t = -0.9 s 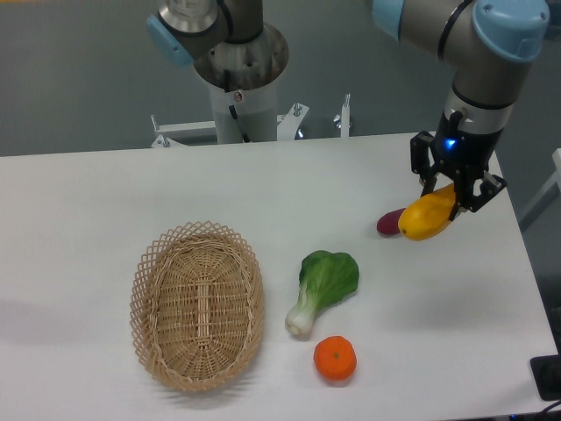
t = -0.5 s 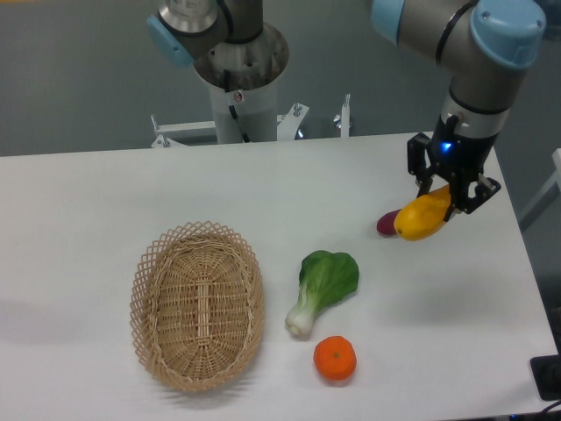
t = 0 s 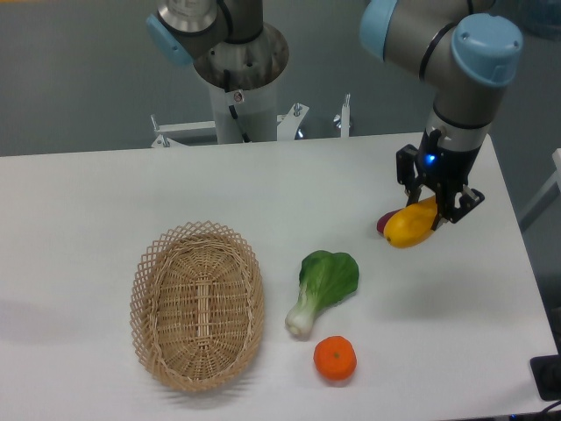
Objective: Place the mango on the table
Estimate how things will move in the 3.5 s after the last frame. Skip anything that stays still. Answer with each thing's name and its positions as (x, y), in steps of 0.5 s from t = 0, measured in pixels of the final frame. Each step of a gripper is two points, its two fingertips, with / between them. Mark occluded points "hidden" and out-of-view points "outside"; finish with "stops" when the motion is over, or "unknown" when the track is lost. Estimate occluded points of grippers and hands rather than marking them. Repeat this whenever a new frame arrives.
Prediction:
yellow mango: (411, 224) (409, 260) (408, 296) (400, 316) (393, 320) stops
gripper: (431, 223)/(412, 208) (432, 257)/(414, 243) (438, 308)/(421, 294) (422, 318)/(407, 303) (416, 320)/(394, 297) (431, 321)/(396, 286) (446, 299)/(402, 261) (480, 232)/(429, 197)

